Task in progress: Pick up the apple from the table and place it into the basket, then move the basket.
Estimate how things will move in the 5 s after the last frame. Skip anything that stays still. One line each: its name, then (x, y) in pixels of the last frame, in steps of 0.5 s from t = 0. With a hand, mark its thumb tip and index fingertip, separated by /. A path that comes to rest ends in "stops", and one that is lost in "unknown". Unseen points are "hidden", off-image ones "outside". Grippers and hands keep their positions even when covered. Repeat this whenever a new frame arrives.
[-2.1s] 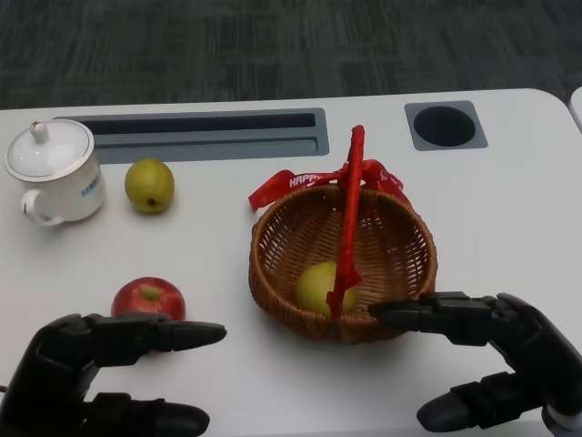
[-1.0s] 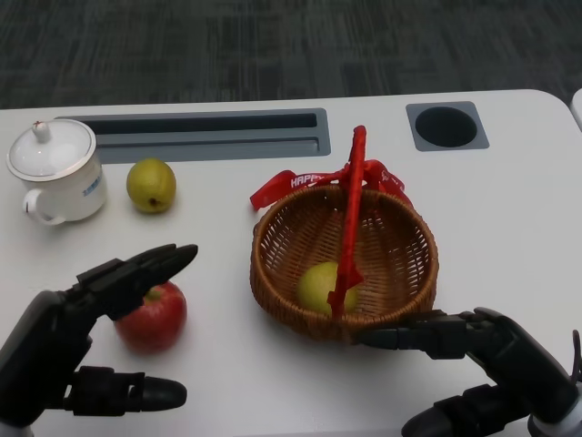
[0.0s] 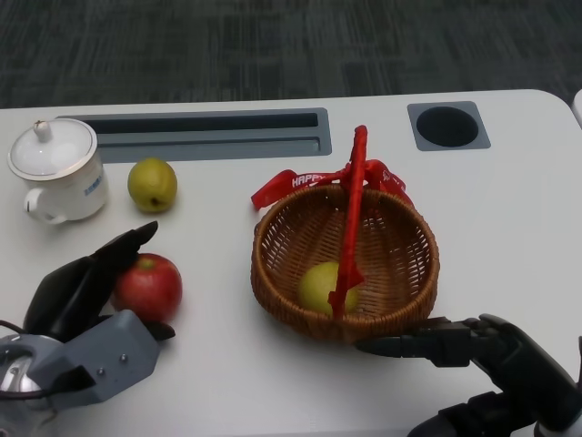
red apple: (146, 290) (163, 280) (175, 261) (206, 224) (265, 206) (301, 221) (311, 233) (310, 241) stops
yellow-green pear: (326, 291) (326, 291) (326, 291) (326, 291) (326, 291) (327, 292) (329, 293) (337, 292) (341, 291) stops
left robot hand: (174, 333)/(156, 225) (194, 313)/(168, 219) (209, 289)/(175, 200) (239, 262)/(209, 160) (293, 252)/(279, 142) (325, 263)/(321, 159) (328, 265)/(329, 156) (317, 270)/(318, 129) (263, 304)/(266, 157) (225, 331)/(236, 194) (216, 345)/(231, 220)
right robot hand: (407, 435)/(356, 345) (409, 435)/(358, 346) (409, 435)/(358, 347) (407, 435)/(356, 348) (404, 435)/(353, 352) (404, 435)/(351, 357) (406, 435)/(354, 354) (415, 432)/(368, 345) (446, 385)/(397, 297) (465, 338)/(402, 261) (466, 303)/(394, 244)

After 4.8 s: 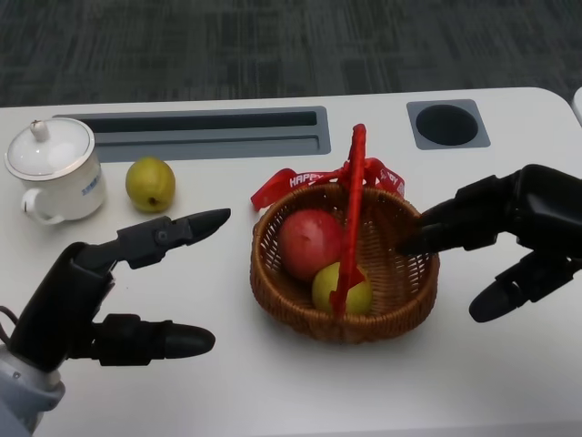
red apple: (311, 243) (312, 244) (305, 268) (312, 272) (325, 264) (327, 234) (362, 195) (415, 157) (478, 137) (467, 135) (457, 141)
wicker basket with red handle: (344, 253) (346, 253) (343, 257) (349, 257) (358, 258) (354, 234) (385, 198) (432, 163) (486, 142) (473, 140) (452, 144)
yellow-green pear: (342, 291) (344, 292) (360, 294) (366, 296) (371, 300) (359, 274) (377, 234) (411, 193) (457, 163) (443, 155) (429, 175)
left robot hand: (214, 341)/(229, 213) (218, 352)/(235, 229) (229, 364)/(244, 239) (239, 360)/(251, 238) (241, 349)/(248, 233) (238, 345)/(241, 231) (230, 365)/(231, 253) (219, 395)/(219, 291) (205, 435)/(208, 358) outside (233, 435)/(243, 382)
right robot hand: (471, 313)/(397, 247) (457, 288)/(389, 240) (446, 283)/(383, 246) (457, 285)/(390, 265) (473, 308)/(399, 295) (444, 304)/(387, 282) (444, 274)/(397, 243) (461, 239)/(422, 202) (498, 211)/(463, 170) (489, 199)/(452, 153) (490, 192)/(443, 136)

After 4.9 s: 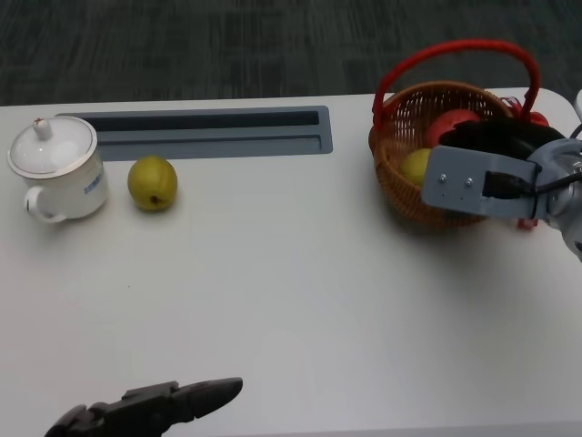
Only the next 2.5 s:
yellow-green pear: (423, 172) (453, 185) stops
left robot hand: (232, 435)/(242, 383) (236, 435)/(249, 378) (238, 435)/(250, 352) (241, 420)/(252, 317) (221, 385)/(230, 286) (203, 371)/(213, 274)
right robot hand: (487, 192)/(440, 138) (502, 193)/(456, 128) (512, 183)/(487, 95) (467, 230)/(442, 133) (423, 307)/(382, 203) (386, 340)/(343, 240)

